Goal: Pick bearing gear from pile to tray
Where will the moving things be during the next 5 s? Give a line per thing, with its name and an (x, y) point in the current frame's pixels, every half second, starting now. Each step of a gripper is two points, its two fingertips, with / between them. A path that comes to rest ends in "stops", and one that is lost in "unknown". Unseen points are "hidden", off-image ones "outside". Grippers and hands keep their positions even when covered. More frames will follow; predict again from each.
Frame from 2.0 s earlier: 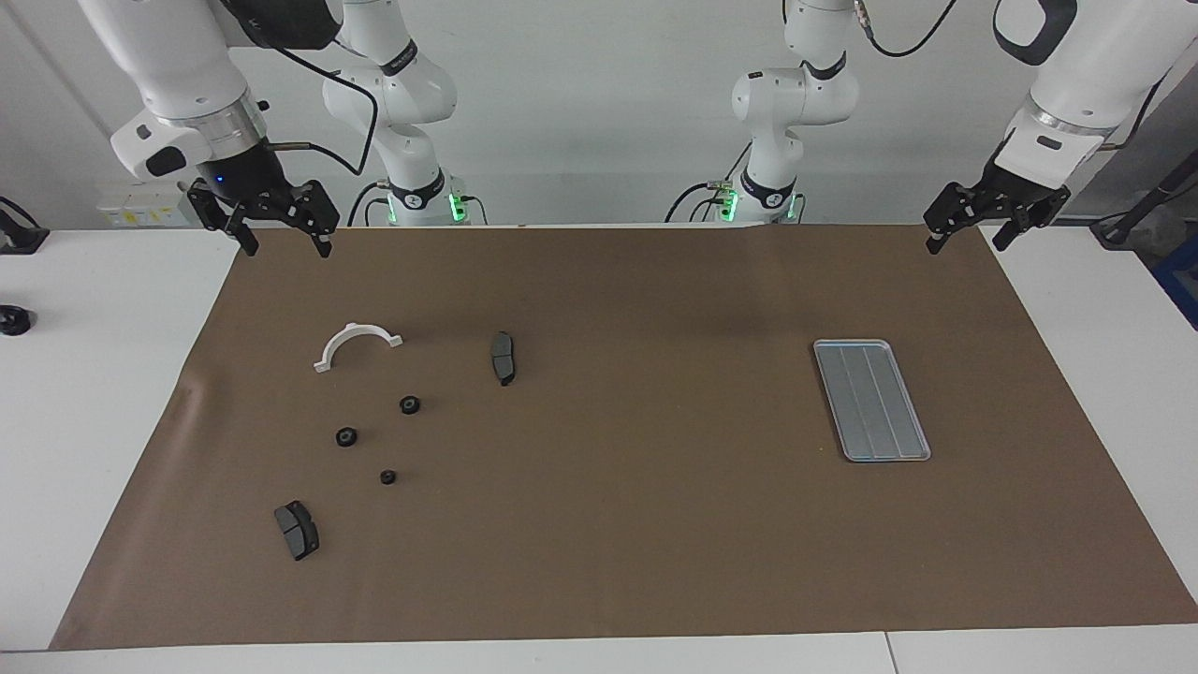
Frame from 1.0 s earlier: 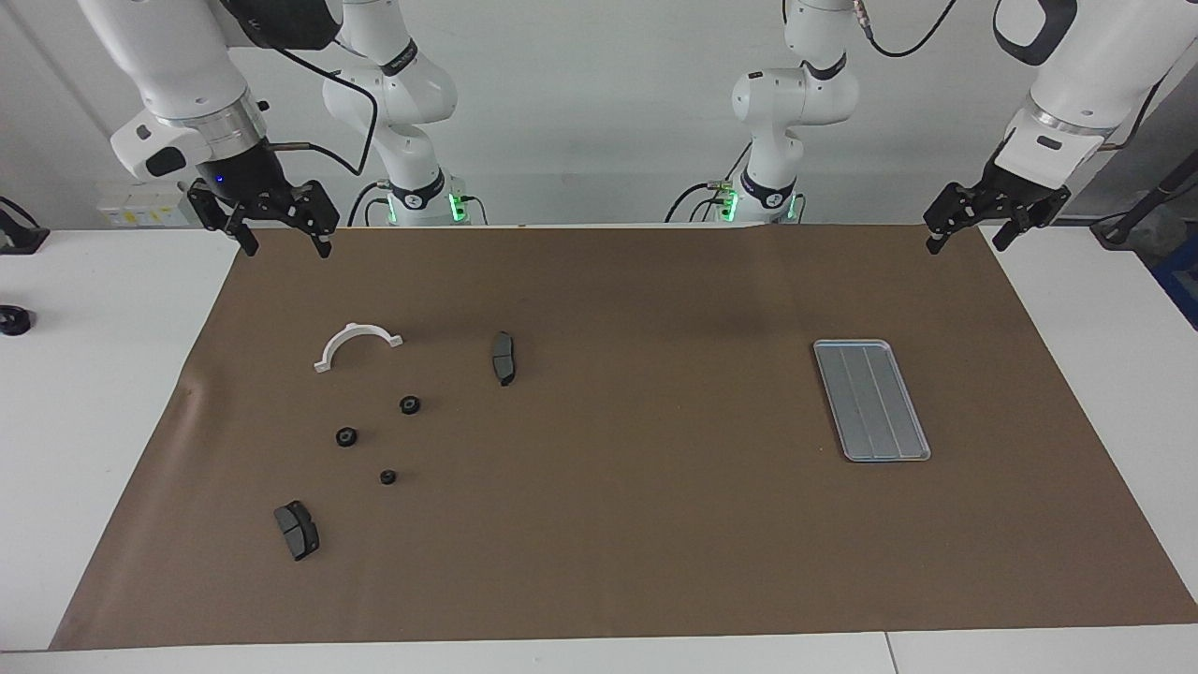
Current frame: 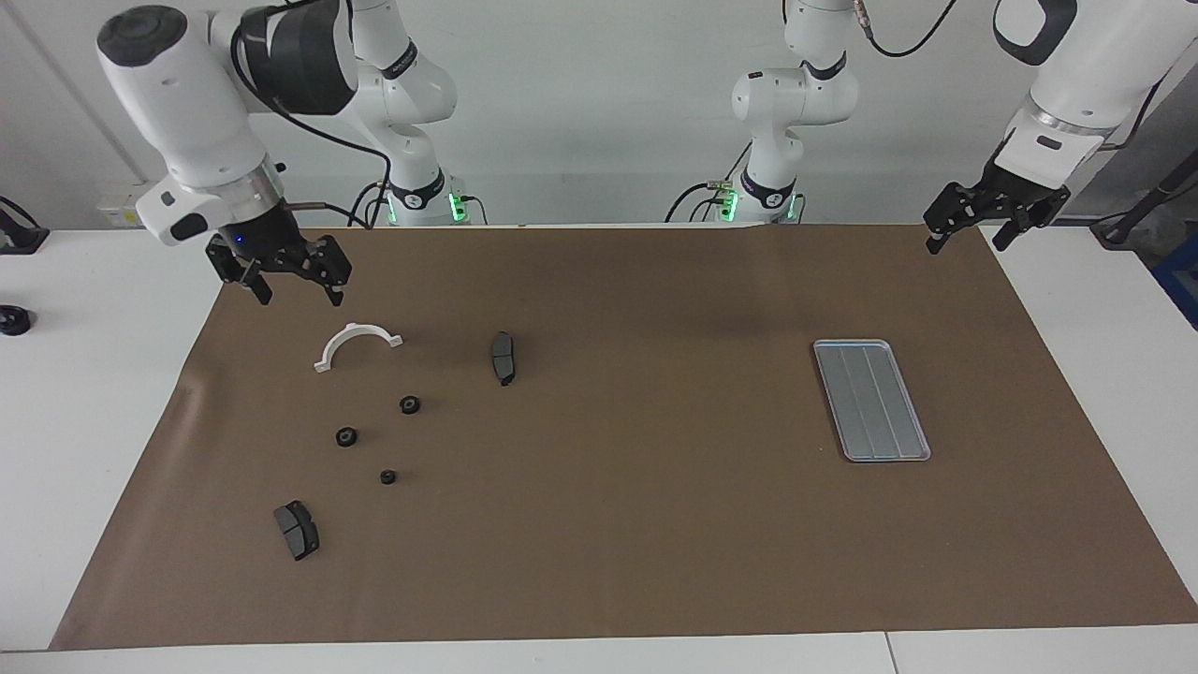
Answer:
black bearing gear: (346, 436) (346, 436) (346, 436) (346, 436) (349, 436) (383, 416) (515, 390) (609, 397) (627, 412) stops
robot's left gripper: (937, 248)/(999, 244) (937, 248)/(999, 244) (937, 248)/(999, 244) (937, 248)/(999, 244) (937, 248)/(999, 244) (937, 248)/(999, 244) (937, 248)/(999, 244) (937, 248)/(999, 244) (935, 248)/(997, 244) (860, 259)/(925, 260) (747, 340)/(808, 345)
robot's right gripper: (269, 298)/(335, 300) (294, 406)/(353, 399) (305, 436)/(361, 423) (319, 442)/(368, 430) (340, 443)/(360, 438) (360, 426)/(381, 423) (507, 391)/(529, 391) (609, 401)/(629, 403) (614, 409)/(642, 411) (533, 422)/(589, 429) (400, 419)/(459, 413)

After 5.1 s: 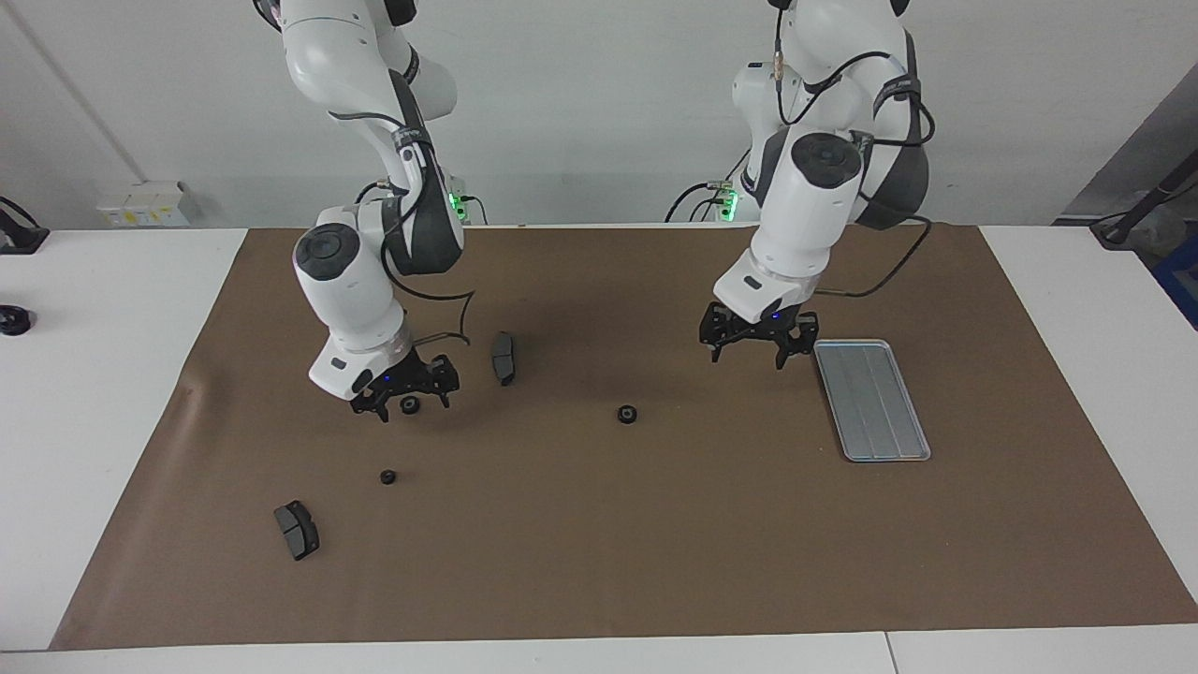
black bearing gear: (627, 414) (627, 414) (627, 414) (629, 414) (647, 415) (719, 403) (826, 378) (864, 367) (869, 368) (876, 371) (874, 378)
black bearing gear: (410, 404) (410, 404) (410, 404) (410, 404) (410, 404) (410, 404) (412, 403) (419, 403) (499, 396) (611, 397) (636, 412)
robot's left gripper: (720, 358)/(779, 364) (636, 407)/(689, 410) (603, 420)/(653, 425) (611, 413)/(647, 415) (625, 416)/(644, 417) (705, 403)/(726, 401) (832, 376)/(853, 375) (861, 368)/(879, 366) (866, 370)/(883, 367) (872, 372)/(888, 369) (863, 373)/(907, 366)
robot's right gripper: (388, 418)/(445, 405) (388, 418)/(438, 401) (396, 413)/(437, 398) (392, 408)/(429, 393) (393, 406)/(428, 392) (392, 410)/(428, 396) (403, 407)/(420, 401) (404, 409)/(422, 403) (494, 388)/(515, 386) (603, 399)/(623, 399) (620, 407)/(649, 408)

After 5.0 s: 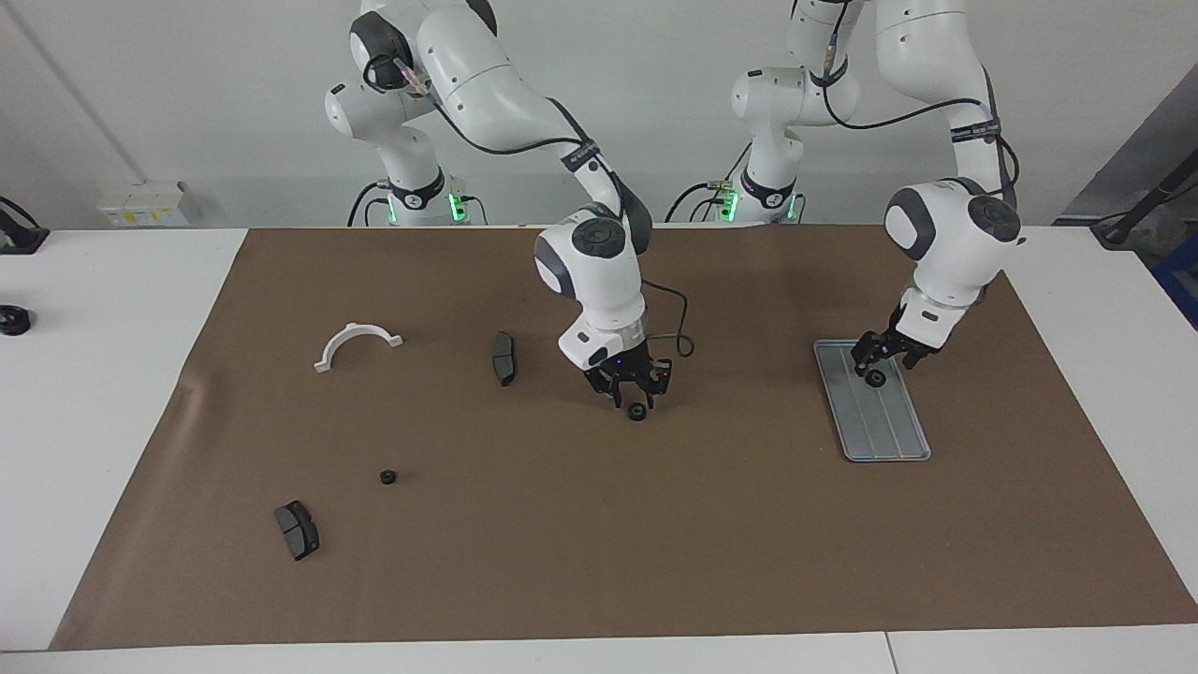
black bearing gear: (636, 412) (636, 412) (636, 412) (636, 412) (636, 412) (636, 412) (640, 413) (664, 407) (773, 388) (836, 374) (845, 361)
small black bearing gear: (387, 477) (387, 477) (387, 477) (387, 477) (387, 477) (387, 477) (387, 477) (402, 472) (511, 445) (607, 434) (631, 439)
robot's left gripper: (863, 373)/(907, 366) (847, 378)/(898, 375) (740, 385)/(795, 391) (652, 415)/(705, 423) (618, 406)/(667, 415) (620, 409)/(663, 417) (628, 417)/(647, 421) (654, 408)/(673, 411) (770, 392)/(789, 393) (844, 383)/(862, 382) (844, 363)/(860, 362)
robot's right gripper: (620, 407)/(649, 407) (531, 419)/(587, 423) (380, 451)/(441, 446) (359, 475)/(416, 468) (376, 476)/(407, 472) (374, 476)/(400, 473) (382, 476)/(397, 475) (382, 473)/(397, 472) (510, 441)/(524, 441) (615, 434)/(629, 435) (615, 433)/(646, 434)

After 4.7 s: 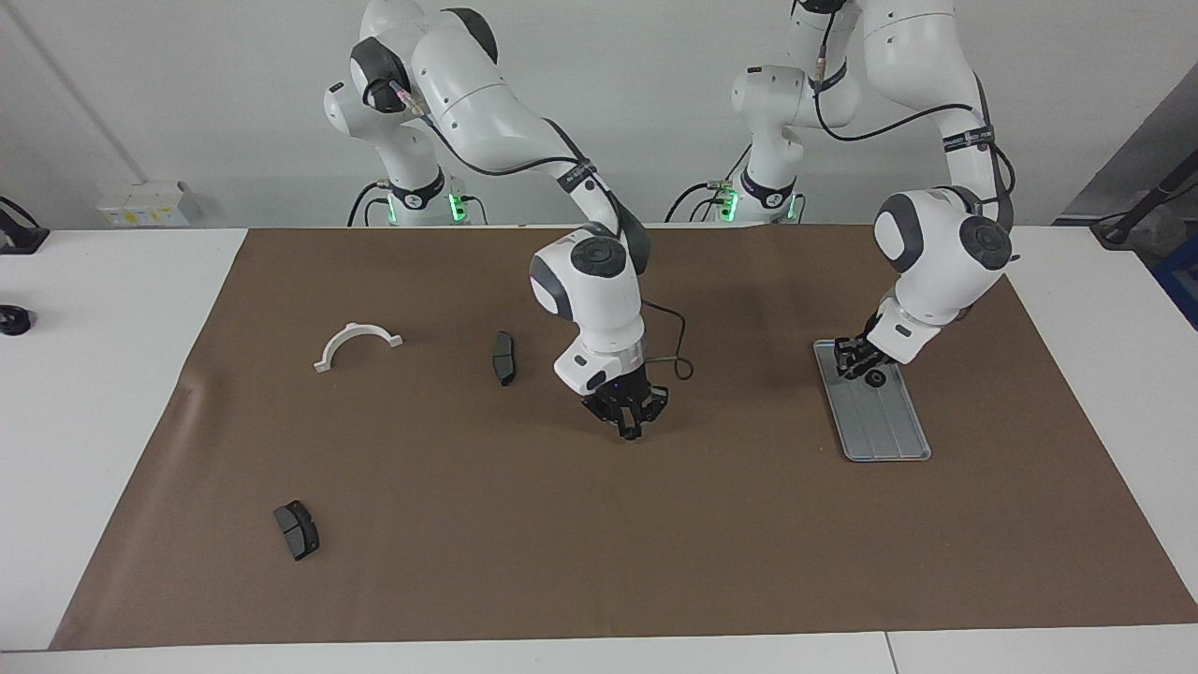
robot's left gripper: (843, 373)/(860, 372) (839, 361)/(856, 360) (830, 360)/(875, 358) (764, 362)/(817, 367) (703, 383)/(758, 394) (637, 418)/(691, 435) (624, 427)/(667, 441) (622, 435)/(663, 448) (622, 434)/(661, 448) (618, 430)/(655, 445) (617, 430)/(649, 444)
robot's right gripper: (624, 435)/(637, 435) (600, 434)/(648, 436) (472, 457)/(531, 463) (345, 423)/(410, 428) (276, 368)/(341, 373) (254, 286)/(322, 292) (258, 264)/(326, 269) (247, 253)/(315, 259) (247, 248)/(315, 254) (257, 248)/(324, 252) (259, 248)/(326, 252)

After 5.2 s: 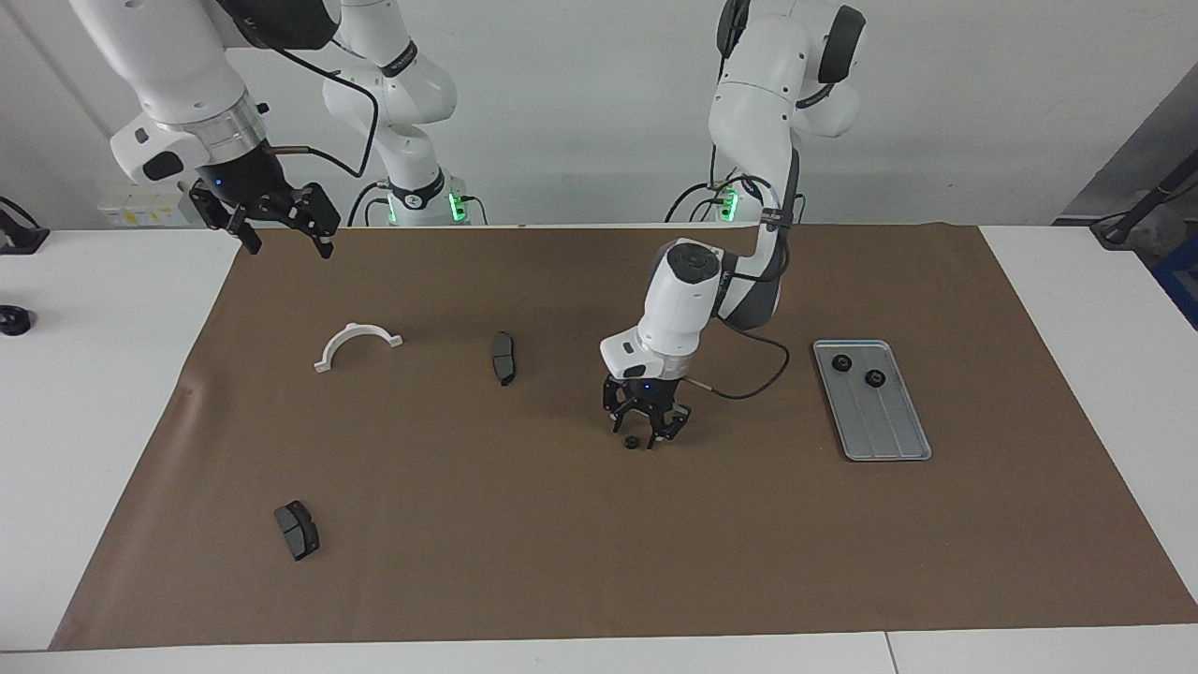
small black bearing gear: (631, 442) (631, 442) (631, 438) (694, 399) (791, 377) (851, 381) (876, 399) (876, 414) stops
robot's left gripper: (617, 431)/(649, 446) (620, 434)/(645, 447) (623, 436)/(634, 442) (686, 395)/(699, 401) (797, 369)/(809, 372) (851, 378)/(864, 378) (873, 404)/(885, 403) (869, 412)/(893, 411) (857, 393)/(906, 393) (873, 328)/(928, 332) (911, 266)/(976, 271)

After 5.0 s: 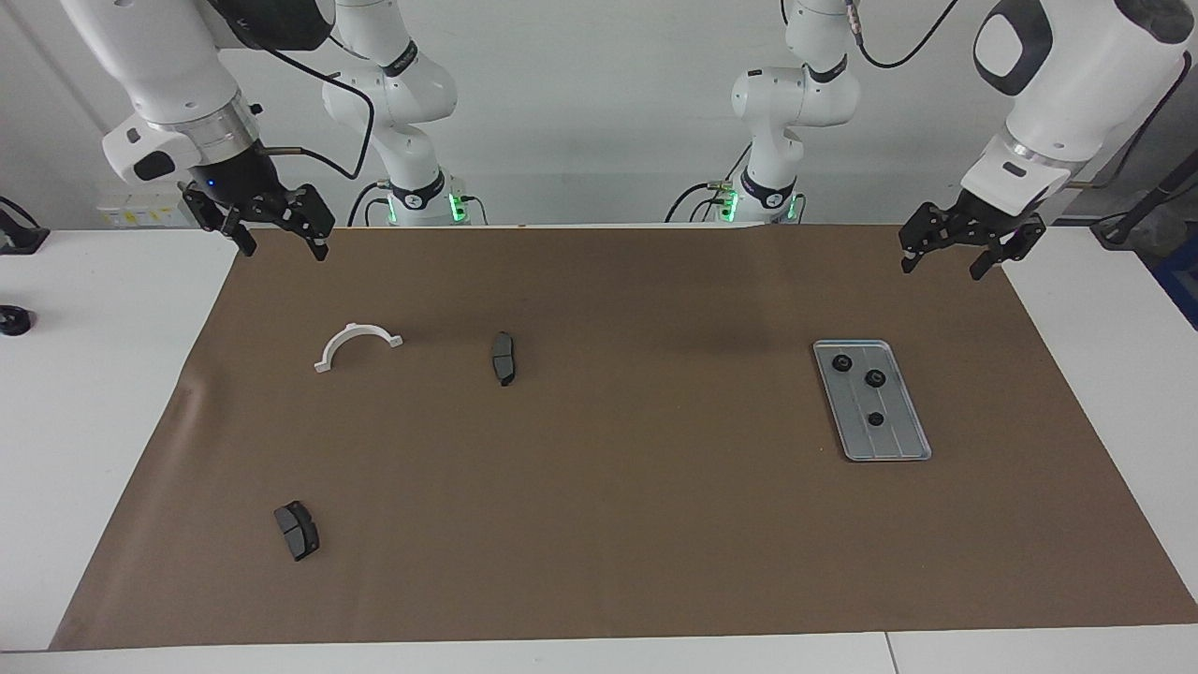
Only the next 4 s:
robot's left gripper: (911, 267)/(975, 272) (921, 231)/(984, 238) (919, 223)/(983, 229) (925, 219)/(991, 224) (927, 203)/(992, 208) (929, 201)/(996, 203) (924, 217)/(987, 215) (920, 227)/(983, 224) unknown

